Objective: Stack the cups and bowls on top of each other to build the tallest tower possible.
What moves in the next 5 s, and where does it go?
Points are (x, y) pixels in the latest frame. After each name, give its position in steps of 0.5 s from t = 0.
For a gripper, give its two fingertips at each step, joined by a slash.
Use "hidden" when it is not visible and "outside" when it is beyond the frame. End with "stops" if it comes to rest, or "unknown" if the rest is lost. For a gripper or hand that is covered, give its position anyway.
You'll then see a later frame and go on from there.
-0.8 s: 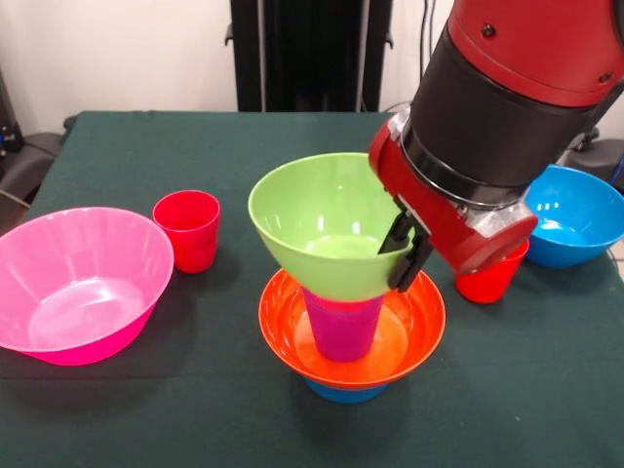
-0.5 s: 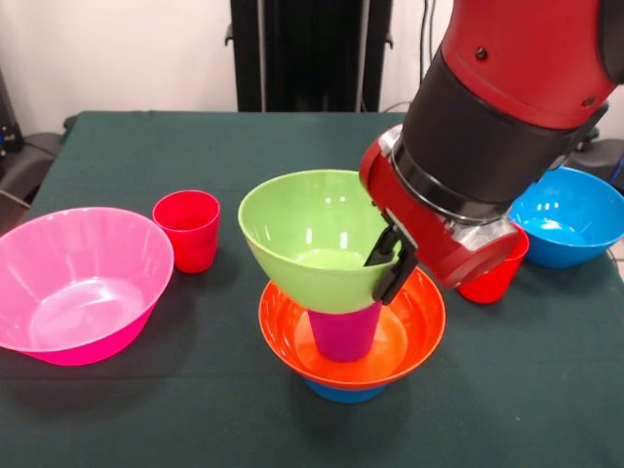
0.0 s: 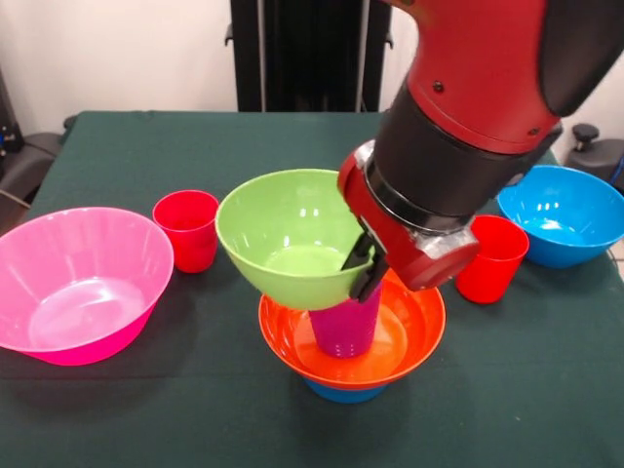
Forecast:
green bowl: (300, 238) (311, 230) (316, 224) (316, 222) (313, 220) (313, 219) (320, 220) (324, 222) (331, 224) (337, 225) (342, 226)
gripper: (351, 290)/(351, 290) (352, 276)/(352, 276) (358, 270)/(358, 270) (356, 271)/(356, 271) (350, 266)/(350, 266) (353, 268)/(353, 268) (357, 268)/(357, 268) (364, 270)/(364, 270) (376, 271)/(376, 271) (379, 273)/(379, 273) (390, 274)/(390, 274)

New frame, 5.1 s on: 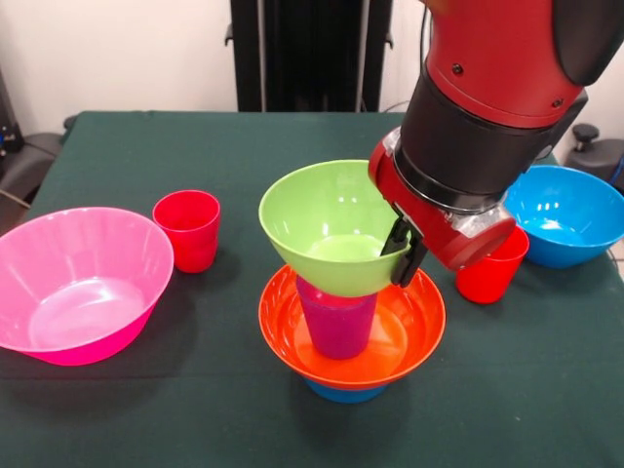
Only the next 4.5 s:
green bowl: (342, 226) (341, 226) (340, 226) (340, 226) (340, 227) (337, 227) (333, 226) (325, 224) stops
gripper: (391, 275)/(391, 275) (388, 276)/(388, 276) (385, 276)/(385, 276) (385, 276)/(385, 276) (384, 279)/(384, 279) (381, 281)/(381, 281) (373, 275)/(373, 275) (366, 275)/(366, 275) stops

